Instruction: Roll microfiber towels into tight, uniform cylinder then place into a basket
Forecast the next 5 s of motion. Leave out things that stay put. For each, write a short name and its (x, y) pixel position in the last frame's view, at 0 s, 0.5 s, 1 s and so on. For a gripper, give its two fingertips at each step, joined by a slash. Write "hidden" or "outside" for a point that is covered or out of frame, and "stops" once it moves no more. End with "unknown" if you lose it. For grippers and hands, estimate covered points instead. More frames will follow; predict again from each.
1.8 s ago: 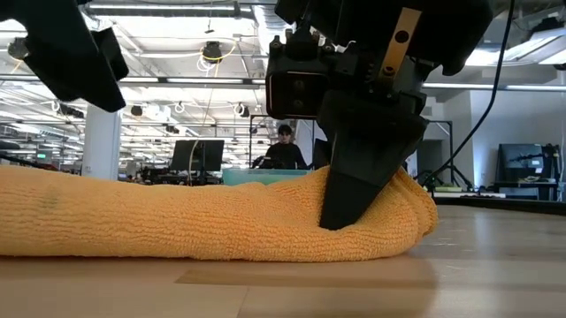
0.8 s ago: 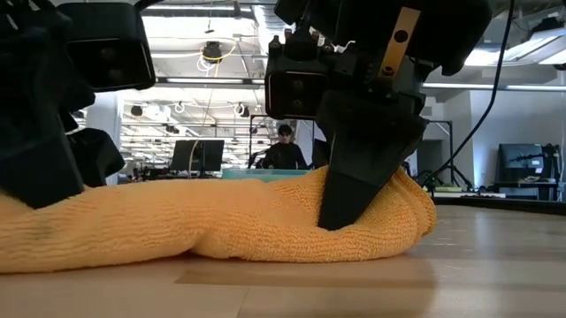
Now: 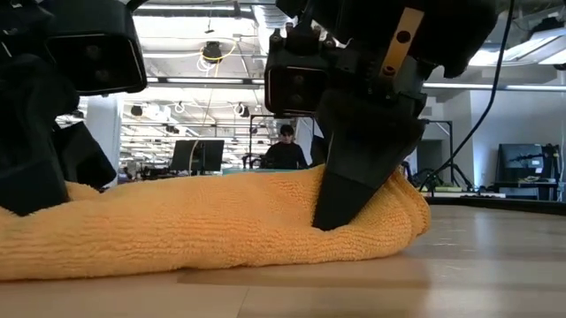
orange microfiber towel: (202, 223) (227, 193) (253, 163) (279, 133) (287, 142) (294, 163) (292, 180) (294, 185) stops
robot's left gripper: (27, 261)/(20, 260) (122, 161)/(121, 160) (208, 137)/(208, 136) (240, 125)/(240, 125) (258, 134)/(258, 135) (268, 154)/(268, 155) (263, 168)/(263, 169) (262, 159)/(263, 162) (266, 126)/(267, 128) (264, 127)/(265, 128) (252, 104)/(252, 103)
robot's right gripper: (322, 255)/(321, 257) (315, 211)/(315, 211) (318, 152)/(317, 152) (309, 132)/(309, 133) (307, 135)/(307, 135) (316, 165)/(316, 165) (317, 180)/(317, 180) (321, 184)/(321, 183) (323, 185)/(324, 184) (329, 162)/(330, 161) (361, 113)/(359, 121)

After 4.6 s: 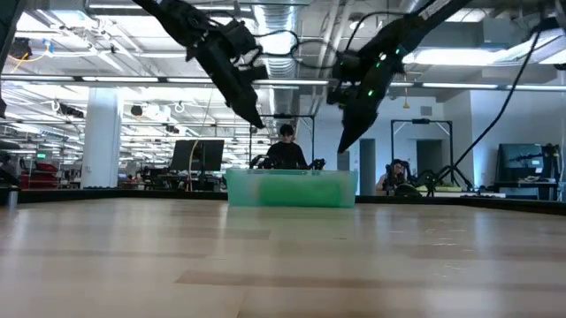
robot's left gripper: (263, 121)/(264, 123) (248, 104)/(248, 102) (199, 78)/(196, 74) (133, 20)/(123, 11) (134, 51)/(125, 45) (140, 55)/(133, 49) (142, 62)/(135, 57) stops
robot's right gripper: (335, 152)/(335, 153) (368, 108)/(365, 117) (391, 61)/(379, 78) (405, 66)/(391, 84) (413, 70)/(399, 85) (418, 79)/(405, 94) (406, 93)/(402, 105) (407, 106)/(403, 117) (410, 117)/(405, 128) stops

